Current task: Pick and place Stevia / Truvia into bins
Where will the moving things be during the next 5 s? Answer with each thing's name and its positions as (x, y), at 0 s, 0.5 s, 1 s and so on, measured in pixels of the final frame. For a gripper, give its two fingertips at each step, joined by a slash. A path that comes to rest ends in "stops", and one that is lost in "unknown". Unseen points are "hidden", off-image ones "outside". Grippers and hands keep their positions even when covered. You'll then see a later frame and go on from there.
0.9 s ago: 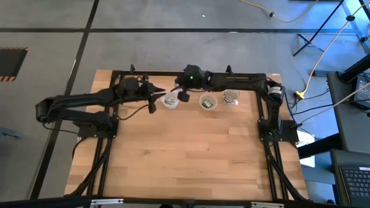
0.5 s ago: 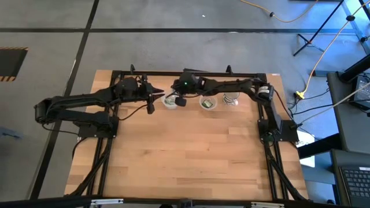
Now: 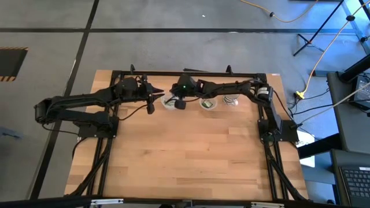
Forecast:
robot's left gripper: (163, 91)/(164, 94) (163, 91)/(164, 94) (161, 90)/(162, 93) (148, 92)/(149, 94) (142, 93)/(143, 96) stops
robot's right gripper: (172, 91)/(172, 91) (172, 95)/(172, 94) (176, 97)/(176, 92) (199, 97)/(200, 92) (219, 96)/(220, 92) (225, 97)/(227, 93) (229, 99)/(231, 95) (234, 96)/(237, 92) stops

